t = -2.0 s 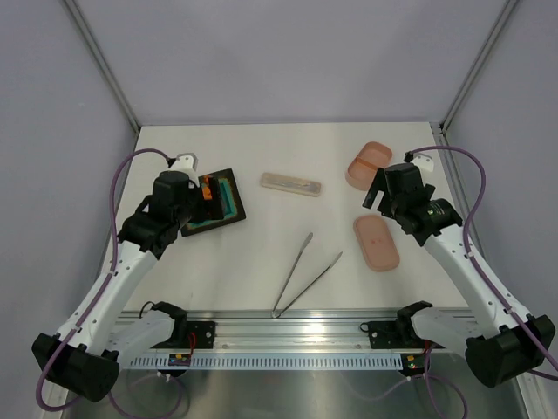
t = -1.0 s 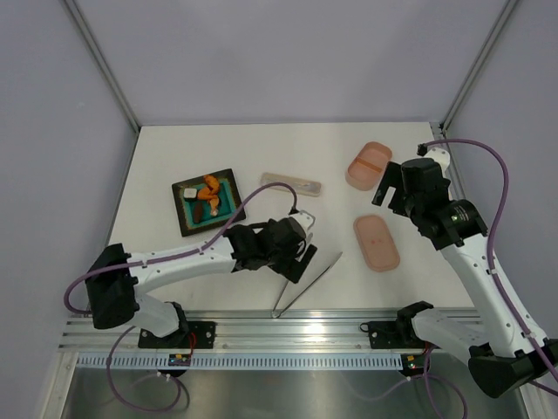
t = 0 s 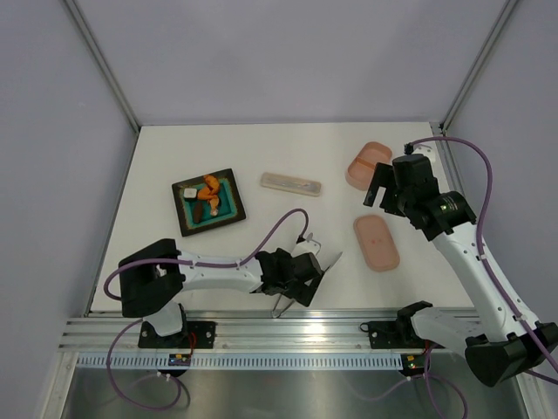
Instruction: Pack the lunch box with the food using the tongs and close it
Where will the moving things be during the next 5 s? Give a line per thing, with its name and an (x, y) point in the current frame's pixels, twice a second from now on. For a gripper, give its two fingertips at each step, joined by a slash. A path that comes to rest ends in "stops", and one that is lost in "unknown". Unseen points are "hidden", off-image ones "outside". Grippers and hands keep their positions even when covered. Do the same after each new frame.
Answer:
metal tongs: (304, 274) (306, 275) (306, 275) (304, 278) (291, 256) (274, 229) (263, 225) (250, 218) (239, 215) (229, 202) (216, 196)
pink divided lunch box: (369, 166) (369, 166) (369, 166) (369, 166) (369, 166) (369, 166) (369, 166) (369, 166) (368, 167) (347, 190) (336, 201)
robot's left gripper: (281, 281)/(308, 295) (290, 279)/(312, 291) (289, 278)/(313, 292) (293, 284)/(303, 290) (288, 254)/(294, 257) (265, 236)/(276, 240) (259, 232)/(269, 236) (244, 223)/(255, 225) (233, 220)/(244, 222) (225, 206)/(238, 207) (209, 200)/(222, 199)
robot's right gripper: (369, 196)/(402, 204) (367, 197)/(400, 205) (366, 198)/(399, 207) (366, 199)/(397, 208) (366, 198)/(398, 208) (362, 201)/(394, 209) (360, 194)/(389, 204) (365, 171)/(389, 183) (359, 181)/(382, 192) (335, 209)/(360, 215) (321, 214)/(347, 217)

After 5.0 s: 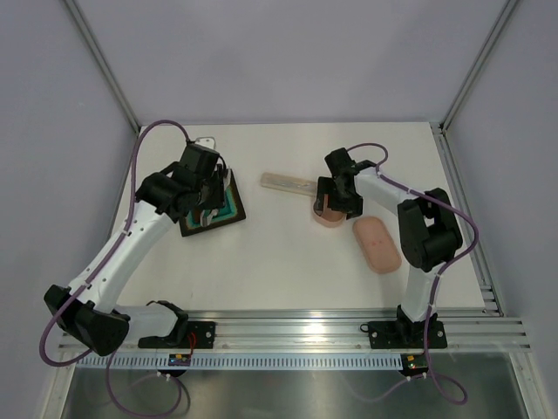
metal tongs: (216, 196) (205, 192) (201, 194) (201, 197) (197, 212) (198, 217) (216, 212) (259, 207) (300, 209) (309, 209) (308, 207)
dark brown sea cucumber: (198, 212) (198, 212) (198, 212) (198, 212) hidden hidden hidden (291, 191) (320, 196) (327, 198) (331, 203)
robot's left gripper: (208, 200)/(221, 199) (196, 199)/(211, 197) (198, 201)/(213, 197) (194, 208)/(209, 204) (190, 225)/(204, 221) (192, 230)/(202, 228) (193, 214)/(203, 212) (246, 209)/(256, 211) (294, 212)/(302, 216) (303, 213)/(312, 217) (303, 212)/(317, 217)
robot's right gripper: (321, 214)/(347, 217) (321, 213)/(349, 215) (331, 202)/(360, 207) (337, 210)/(367, 215) (338, 215)/(369, 220) (338, 215)/(369, 220) (343, 214)/(374, 220) (375, 203)/(405, 215) (384, 206)/(415, 220) stops

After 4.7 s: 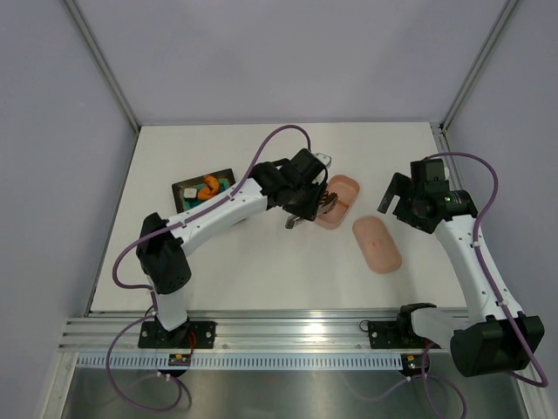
metal tongs: (312, 209) (304, 204) (252, 189) (211, 204) (208, 207) (205, 203) stops
dark brown sea cucumber: (329, 199) (333, 207) (336, 211) stops
robot's left gripper: (304, 213)/(315, 217) (304, 212)/(315, 216) (245, 191)/(257, 192) (204, 218)/(217, 217) (207, 220)/(220, 218) (201, 214)/(214, 209) (200, 211)/(215, 203) (201, 211)/(216, 203) (200, 215)/(212, 208) (196, 217)/(208, 210) (200, 211)/(217, 203)
robot's right gripper: (383, 209)/(413, 223) (382, 210)/(412, 224) (378, 210)/(408, 224) (373, 209)/(402, 223) (371, 214)/(400, 227) (370, 214)/(399, 227) (368, 214)/(396, 226) stops

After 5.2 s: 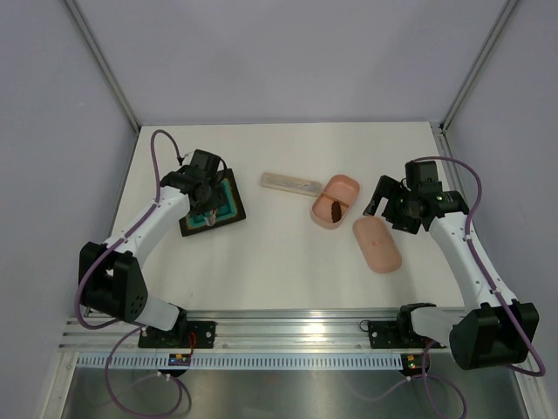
metal tongs: (207, 199) (211, 204) (209, 204) (205, 203) (201, 206) (203, 207) (206, 205) (215, 206) (233, 200) (279, 196) (309, 196)
orange fried food piece: hidden hidden hidden hidden hidden hidden hidden (216, 187) (237, 184) (288, 179) (320, 181)
robot's left gripper: (201, 211)/(219, 204) (204, 214)/(220, 208) (204, 213)/(218, 208) (201, 215)/(214, 211) (197, 219)/(210, 214) (200, 219)/(212, 215) (202, 215)/(215, 211) (205, 215)/(217, 211) (224, 205)/(237, 202) (269, 199)/(282, 200) (300, 195)/(312, 198)
robot's right gripper: (365, 213)/(393, 225) (365, 213)/(392, 226) (365, 214)/(392, 226) (365, 214)/(392, 226) (363, 214)/(390, 226) (355, 203)/(381, 216) (345, 170)/(368, 182) (333, 175)/(354, 188) (346, 176)/(369, 188) (377, 161)/(401, 178) (391, 179)/(416, 199)

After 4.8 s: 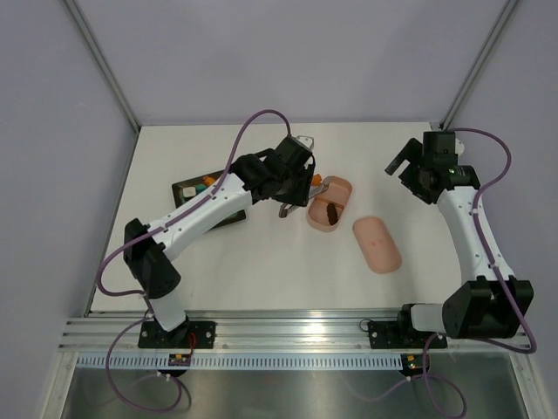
metal tongs: (304, 196) (319, 195) (326, 195) (323, 193) (298, 177) (279, 184) (296, 197) (309, 204) stops
orange fried food piece: (315, 181) (330, 181) (334, 191) (332, 197) (331, 196) (331, 196) (331, 196) (331, 196) (332, 196) stops
robot's left gripper: (293, 198)/(306, 201) (312, 193)/(325, 196) (314, 197)/(329, 201) (316, 196)/(327, 199) (295, 183)/(306, 184) (256, 186)/(266, 186) (297, 209)/(307, 210) (305, 205)/(316, 207) stops
robot's right gripper: (389, 172)/(414, 191) (397, 194)/(423, 214) (401, 199)/(428, 219) (400, 199)/(427, 219) (367, 204)/(394, 216) (350, 208)/(379, 217) (381, 205)/(409, 220) stops

